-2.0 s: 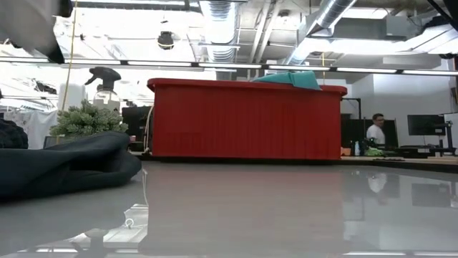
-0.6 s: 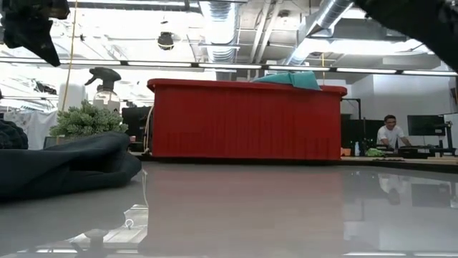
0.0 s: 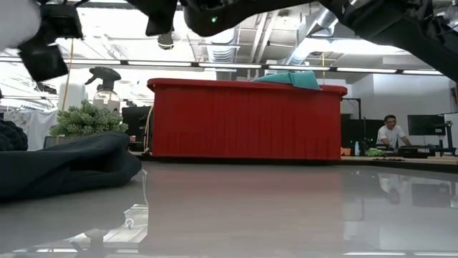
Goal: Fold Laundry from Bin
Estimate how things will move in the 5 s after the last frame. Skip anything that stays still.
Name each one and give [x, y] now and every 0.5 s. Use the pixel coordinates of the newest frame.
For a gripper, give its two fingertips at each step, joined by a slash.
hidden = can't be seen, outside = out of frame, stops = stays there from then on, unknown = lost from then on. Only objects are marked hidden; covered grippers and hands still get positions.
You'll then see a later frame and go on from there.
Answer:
white lace garment: [9, 18] [13, 28] [18, 36] [25, 36] [30, 44] [36, 51] [28, 59] [14, 67] [7, 72] [8, 73] [9, 76]
robot's left gripper: [56, 74]/[55, 73] [38, 53]/[13, 26] [30, 44]/outside outside [30, 3]/outside outside outside outside outside outside outside
robot's right gripper: outside outside outside outside outside outside outside outside/[27, 11] [56, 28]/[58, 64] [29, 26]/[40, 59] outside/[20, 52]

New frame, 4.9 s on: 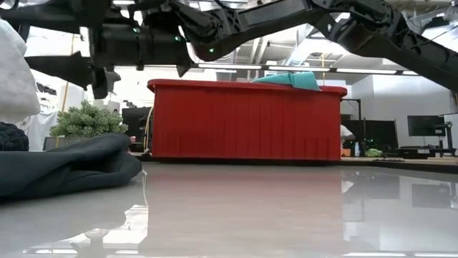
white lace garment: [9, 73] [9, 82] [10, 77] [19, 56] [32, 47] hidden hidden hidden hidden hidden [1, 104]
robot's right gripper: [5, 7]/[24, 55] outside/[16, 71] outside outside outside outside outside outside outside outside outside

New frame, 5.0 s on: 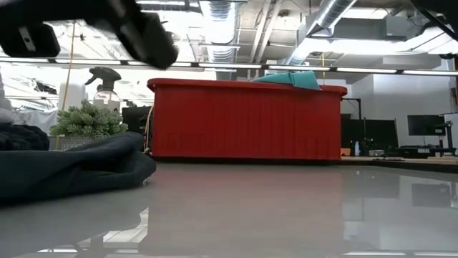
white lace garment: [1, 104] [6, 89] [10, 87] [13, 103] [17, 112] [22, 111] [25, 105] [26, 111] [29, 125] [25, 118] [25, 118]
robot's right gripper: outside outside outside outside outside outside outside outside outside outside [182, 36]/[182, 36]

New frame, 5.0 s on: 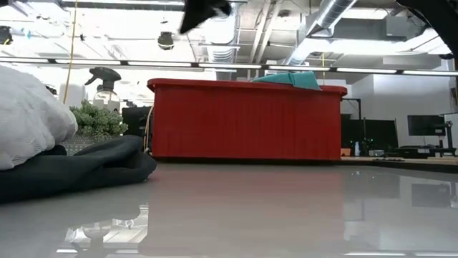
teal garment: [286, 90] [288, 90] [290, 90] [291, 89] [291, 89] [293, 88] [293, 87] [288, 85] [284, 82] [273, 65] [261, 45]
robot's left gripper: outside outside outside outside outside [159, 3]/outside [219, 37]/[226, 31] [254, 75]/[258, 74] [264, 82]/[266, 81] [252, 47]/[252, 47] outside
robot's right gripper: [182, 36]/[182, 36] [254, 65]/[258, 65] [276, 80]/[279, 80] [284, 67]/[286, 71] [280, 73]/[282, 77] [283, 78]/[284, 80] [280, 77]/[280, 77] [274, 70]/[274, 70] [272, 60]/[272, 60] [287, 44]/[288, 43] [302, 17]/[309, 16]

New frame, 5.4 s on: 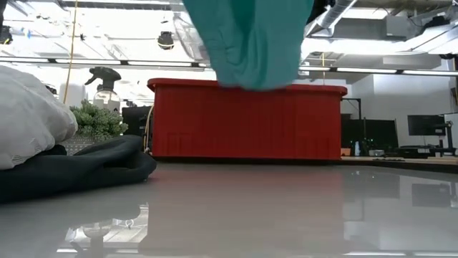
teal garment: [250, 29] [266, 67] [281, 106] [294, 129] [304, 128] [313, 128] [315, 128] [315, 128] [317, 132] [318, 136] [327, 120]
robot's left gripper: outside outside [283, 37]/[284, 35] [302, 51]/[301, 22] [297, 18]/outside [248, 39]/[230, 16] outside outside outside outside [175, 9]/outside
robot's right gripper: [295, 24]/[301, 24] [299, 30]/[305, 30] [308, 29]/[313, 32] [299, 14]/[301, 23] [295, 17]/[296, 27] [293, 22]/[293, 35] [235, 32]/[233, 42] [231, 83]/[224, 95] [236, 97]/[229, 107] [261, 110]/[255, 116] [268, 27]/[268, 27]

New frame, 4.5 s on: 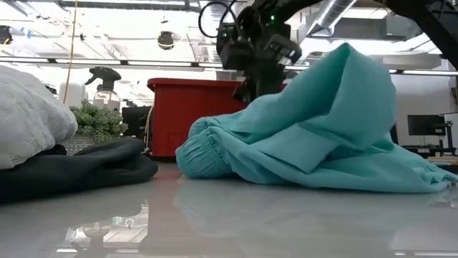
teal garment: [318, 136] [327, 120] [336, 104] [345, 105] [353, 106] [361, 108] [361, 108] [361, 108] [340, 102] [262, 80] [224, 70]
robot's left gripper: outside [175, 9]/outside [201, 70]/[189, 56] [261, 100]/[248, 83] [293, 128]/[276, 107] [269, 115]/[257, 100] [276, 137]/[260, 128] [274, 142]/[269, 140] [249, 146]/[249, 146] [213, 28]/[213, 28] outside
robot's right gripper: [261, 110]/[255, 116] [268, 27]/[268, 27] outside outside outside outside outside outside outside outside outside

